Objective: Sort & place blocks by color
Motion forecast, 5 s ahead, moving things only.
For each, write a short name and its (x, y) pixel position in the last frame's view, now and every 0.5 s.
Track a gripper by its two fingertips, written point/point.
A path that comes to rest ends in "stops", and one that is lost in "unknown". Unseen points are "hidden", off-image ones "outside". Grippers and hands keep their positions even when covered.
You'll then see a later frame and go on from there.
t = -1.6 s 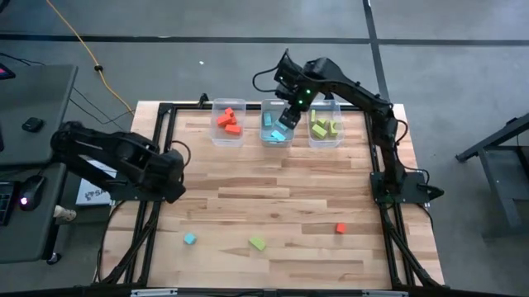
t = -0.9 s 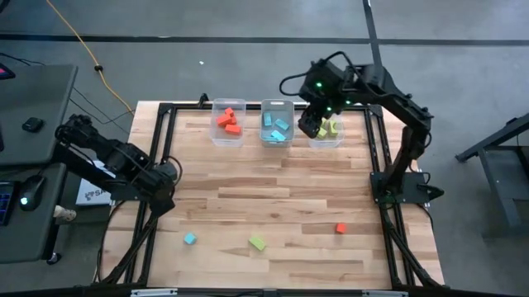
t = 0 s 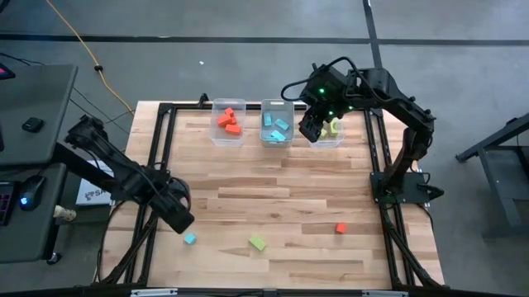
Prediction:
robot's left gripper: (173, 213)/(180, 220) (180, 225)/(188, 232) (185, 232)/(193, 239) (180, 228)/(188, 235) (186, 235)/(193, 242) (186, 235)/(193, 242) (186, 234)/(193, 241) (187, 236)/(194, 242) (190, 238)/(192, 241) (204, 229)/(206, 231) (236, 197)/(238, 199)

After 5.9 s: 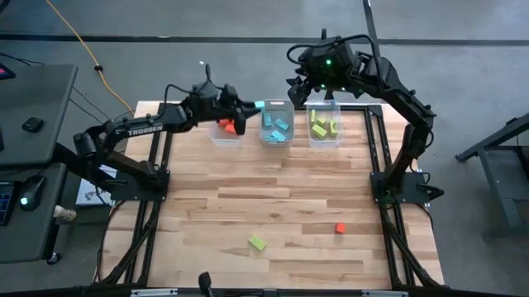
robot's left gripper: (258, 107)/(259, 109) (262, 101)/(262, 105) (263, 105)/(262, 109) (264, 108)/(264, 112) (265, 108)/(264, 112) (265, 106)/(265, 110) (265, 107)/(265, 111) (265, 107)/(265, 110) (266, 103)/(265, 112) (264, 95)/(264, 106) (255, 82)/(256, 91)
robot's right gripper: (287, 81)/(295, 72) (281, 98)/(285, 87) (276, 107)/(278, 95) (269, 109)/(271, 96) (267, 115)/(269, 103) (267, 115)/(270, 103) (266, 113)/(269, 101) (267, 110)/(268, 104) (266, 110)/(268, 105) (269, 109)/(270, 104) (276, 104)/(278, 99)

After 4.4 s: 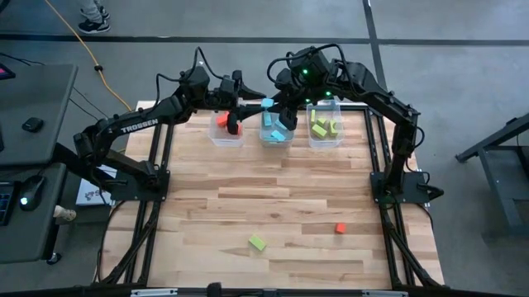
blue cube block: (267, 103) hidden hidden hidden hidden hidden hidden hidden (267, 128) stops
robot's left gripper: (265, 96)/(265, 107) (258, 85)/(259, 94) (242, 79)/(244, 88) (236, 78)/(238, 87) stops
robot's right gripper: (268, 110)/(270, 105) (277, 103)/(279, 98) (271, 112)/(274, 108) (272, 126)/(275, 122) (271, 127)/(275, 124) (271, 128)/(275, 123) (272, 130)/(278, 124) (276, 126)/(284, 119) (277, 143)/(284, 135) (297, 159)/(305, 150) (329, 179)/(338, 171)

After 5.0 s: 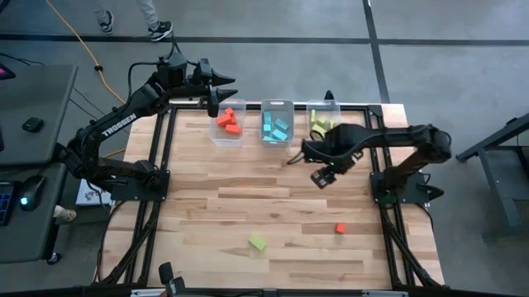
robot's left gripper: (235, 81)/(237, 90) (234, 81)/(237, 90) (233, 80)/(237, 88) (234, 81)/(238, 89) (235, 92)/(238, 100) stops
robot's right gripper: (329, 179)/(338, 171) (343, 194)/(352, 187) (345, 209)/(354, 202) (344, 221)/(347, 210) (343, 228)/(345, 216) (342, 234)/(344, 222) (342, 235)/(344, 223) (341, 235)/(343, 224) (339, 234)/(341, 223) (340, 233)/(341, 227) (328, 222)/(330, 216)

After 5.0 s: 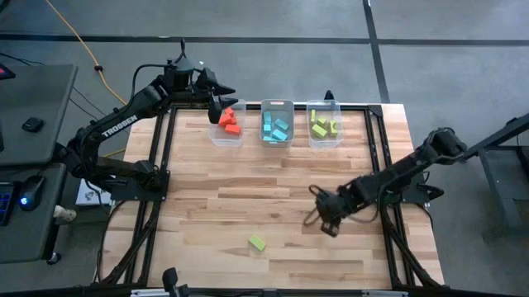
red cube block: hidden (294, 179) (278, 140) (274, 119) (271, 120) (270, 127) (269, 130) stops
robot's left gripper: (235, 92)/(238, 100) (235, 92)/(238, 100) (236, 90)/(238, 99) (246, 106)/(244, 115) (260, 117)/(258, 125) (268, 122)/(266, 130) (267, 126)/(264, 134) stops
robot's right gripper: (328, 222)/(330, 216) (293, 186)/(295, 182) (276, 144)/(279, 141) (274, 118)/(276, 114) (272, 124)/(273, 119) (272, 133)/(272, 128) (271, 133)/(272, 128) stops

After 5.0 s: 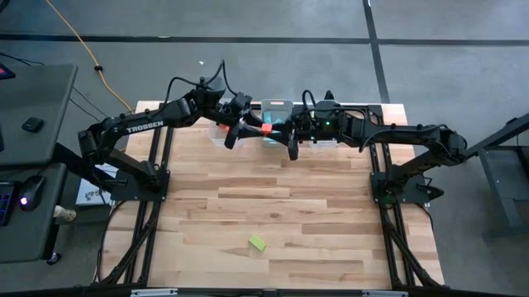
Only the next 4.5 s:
red cube block: (266, 129) (267, 127) (267, 126) (260, 116) (236, 101) (228, 116) hidden hidden hidden (227, 138)
robot's left gripper: (267, 128)/(265, 135) (267, 129)/(266, 132) (267, 129)/(266, 132) (261, 113)/(261, 116) (235, 100)/(236, 103) (225, 122)/(226, 125) (220, 133)/(222, 136) (220, 135)/(222, 138) (224, 136)/(227, 142) (227, 126)/(230, 132)
robot's right gripper: (267, 134)/(268, 128) (267, 134)/(268, 127) (266, 134)/(269, 126) (276, 121)/(280, 111) stops

